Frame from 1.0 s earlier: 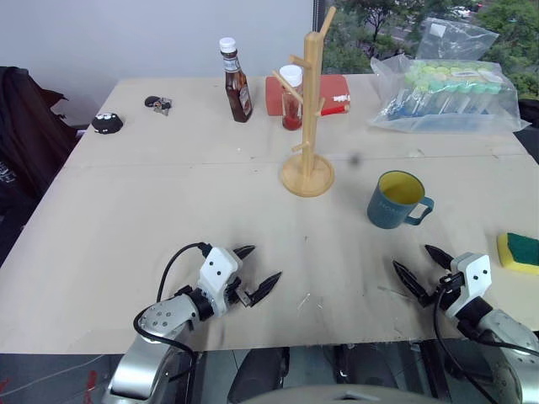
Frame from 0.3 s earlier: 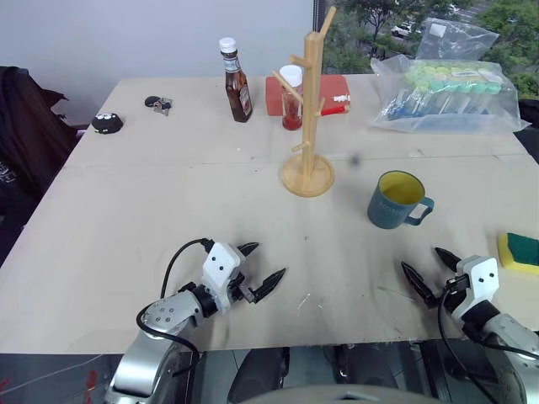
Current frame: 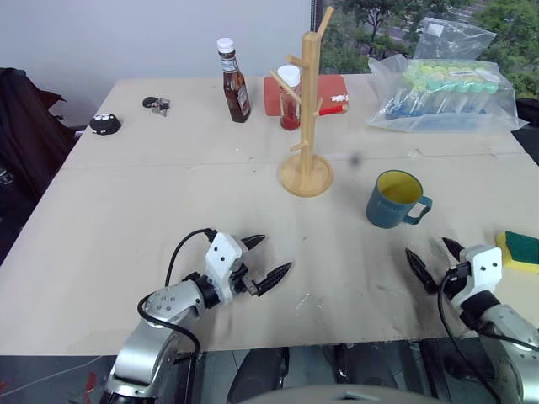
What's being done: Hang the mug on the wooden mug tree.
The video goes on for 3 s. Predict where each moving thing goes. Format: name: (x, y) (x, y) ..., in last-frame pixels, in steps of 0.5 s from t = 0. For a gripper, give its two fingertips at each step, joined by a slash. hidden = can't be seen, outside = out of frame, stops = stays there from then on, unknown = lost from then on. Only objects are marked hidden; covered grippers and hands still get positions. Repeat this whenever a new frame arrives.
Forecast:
teal mug with yellow interior: (398, 199) (395, 197) (395, 206) (381, 173) (365, 134) (347, 125) (336, 125)
left gripper: (266, 236)/(292, 262) (293, 213)/(313, 251) (298, 211)/(318, 250) (286, 183)/(315, 217) (271, 149)/(312, 177) (271, 145)/(314, 170) (274, 143)/(318, 169)
right gripper: (405, 248)/(442, 237) (403, 216)/(442, 210) (411, 212)/(421, 206) (394, 163)/(400, 158) (375, 104)/(376, 99) (352, 95)/(354, 88) (344, 107)/(340, 76)

